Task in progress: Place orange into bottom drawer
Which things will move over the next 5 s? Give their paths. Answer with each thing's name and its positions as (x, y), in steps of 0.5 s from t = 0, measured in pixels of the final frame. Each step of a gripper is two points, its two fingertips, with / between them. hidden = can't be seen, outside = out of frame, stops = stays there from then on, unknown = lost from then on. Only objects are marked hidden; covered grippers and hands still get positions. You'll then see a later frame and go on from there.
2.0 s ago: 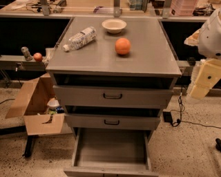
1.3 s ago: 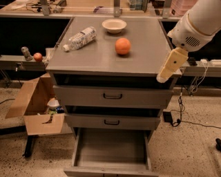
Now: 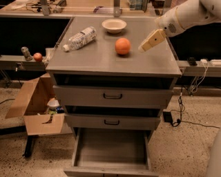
orange: (123, 46) (123, 46) (123, 46) (123, 46) (123, 46) (123, 46) (122, 46) (122, 45) (128, 34) (127, 34) (128, 41)
robot gripper: (141, 49)/(155, 21) (137, 50)/(152, 23) (132, 52)/(148, 27) (126, 54)/(143, 31) (123, 54)/(139, 32) (119, 54)/(135, 33) (117, 53)/(127, 36) (116, 49)/(123, 38) (122, 39)/(128, 26) (121, 40)/(127, 26) (123, 47)/(127, 33)

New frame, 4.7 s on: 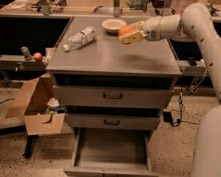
orange: (126, 35) (128, 45) (131, 55) (131, 66) (130, 72) (129, 85) (129, 103) (128, 114) (128, 125) (129, 136) (128, 139)
robot gripper: (121, 40)/(127, 27) (123, 51)/(127, 36) (126, 62)/(128, 46) (128, 75)/(127, 57) (128, 81)/(126, 63) (127, 94)/(125, 75) (127, 113)/(125, 93) (126, 123)/(125, 104) (126, 133)/(125, 115) (125, 144)/(126, 126) (124, 146)/(126, 130)

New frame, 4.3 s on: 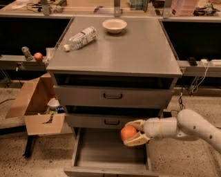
orange: (129, 134) (128, 138) (127, 141) (126, 143) (126, 146) (125, 148) (124, 148) (122, 148) (121, 148) (120, 150) (121, 150)
robot gripper: (126, 143)/(126, 125) (124, 146)/(126, 129) (123, 148)/(126, 132) (122, 150)/(126, 136) (121, 152)/(126, 138) (120, 153)/(125, 141) (119, 153)/(125, 141) (118, 153)/(124, 142) (117, 153)/(123, 142) (116, 154)/(122, 144) (116, 154)/(123, 145)

